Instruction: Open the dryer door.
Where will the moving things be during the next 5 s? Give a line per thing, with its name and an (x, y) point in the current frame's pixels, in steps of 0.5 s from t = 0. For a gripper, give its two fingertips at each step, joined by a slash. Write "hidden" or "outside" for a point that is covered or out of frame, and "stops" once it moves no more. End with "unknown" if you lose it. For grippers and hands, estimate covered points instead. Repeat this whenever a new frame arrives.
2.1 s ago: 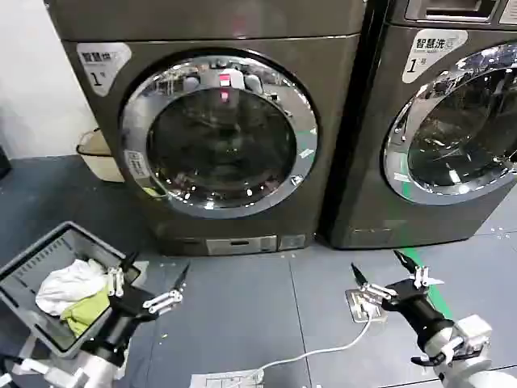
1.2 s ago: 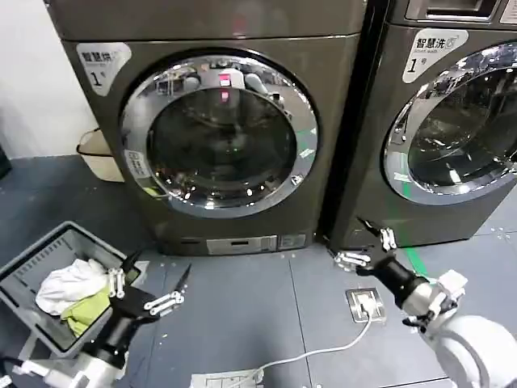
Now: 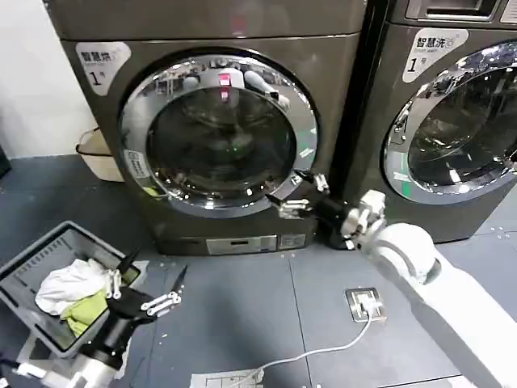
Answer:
round chrome-rimmed glass dryer door: (219, 137) (219, 137) (219, 137) (219, 137) (219, 137) (219, 135) (219, 135) (219, 135) (213, 137) (206, 141) (208, 147)
left gripper: (140, 248)/(187, 264) (140, 248)/(187, 264) (138, 248)/(186, 263) (137, 248)/(185, 264) (136, 248)/(184, 263) (136, 248)/(184, 262) (103, 249)/(153, 260) (72, 247)/(122, 257) (59, 241)/(108, 251) (56, 232)/(103, 244) (53, 224)/(100, 237)
right gripper: (265, 195)/(292, 169) (240, 185)/(266, 161) (212, 181)/(244, 159) (187, 180)/(221, 155) (166, 178)/(200, 153) (153, 178)/(189, 151) (137, 179)/(174, 153) (124, 180)/(159, 156) (116, 187)/(148, 162) (112, 202)/(141, 172) (121, 219)/(143, 185)

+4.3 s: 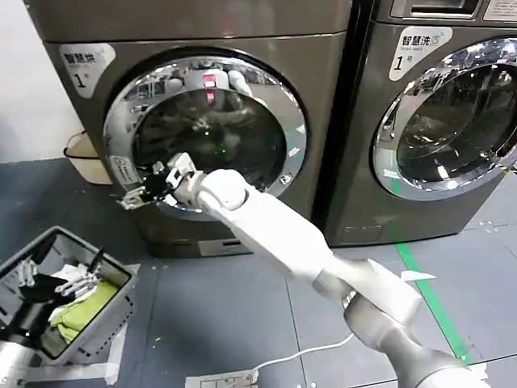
round chrome-rimmed glass dryer door: (205, 139) (207, 145) (210, 151) (212, 156) (214, 161) (214, 164) (216, 168) (223, 179) (231, 189) (243, 198) (260, 206)
left gripper: (57, 234)/(104, 247) (54, 227)/(101, 239) (52, 220)/(98, 232) (55, 210)/(99, 222) (68, 194)/(107, 208) (90, 179)/(124, 198) (118, 175)/(142, 206) (129, 180)/(153, 221) (157, 185)/(171, 231) (188, 195)/(197, 237) (221, 201)/(227, 242)
right gripper: (109, 195)/(140, 167) (117, 212)/(142, 180) (126, 229)/(144, 192) (141, 248)/(153, 206) (165, 270)/(171, 223) (187, 289)/(188, 236) (214, 285)/(217, 230) (254, 270)/(257, 219) (312, 247)/(322, 204) (396, 236)/(422, 203) (464, 226)/(502, 202)

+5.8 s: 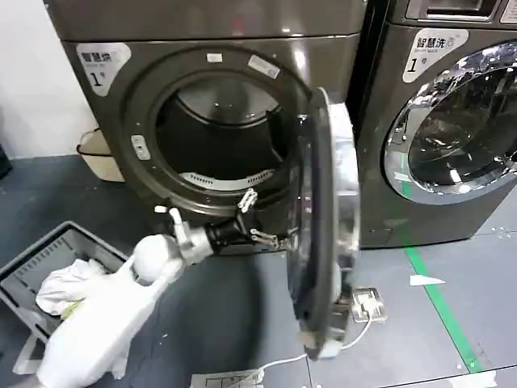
round chrome-rimmed glass dryer door: (324, 221) (371, 221) (409, 204) (415, 174) (414, 163) stops
left gripper: (282, 192)/(301, 235) (309, 183)/(330, 221) (331, 176)/(349, 214) (344, 170)/(367, 205) (345, 169)/(367, 204) (312, 175)/(335, 209) (241, 178)/(268, 204) (152, 199)/(188, 214) (113, 220)/(151, 223) (88, 241)/(124, 232) (63, 261)/(98, 240)

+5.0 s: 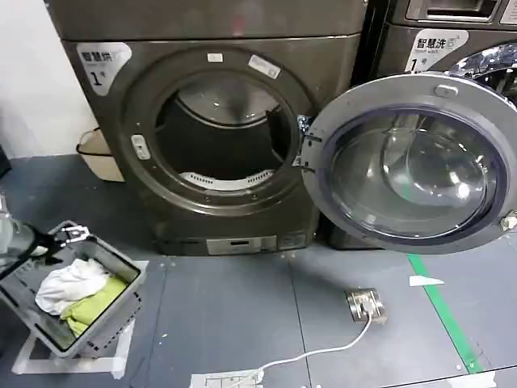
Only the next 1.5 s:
left gripper: (63, 261)/(98, 240) (54, 279)/(89, 256) (52, 281)/(88, 257) (53, 285)/(90, 259)

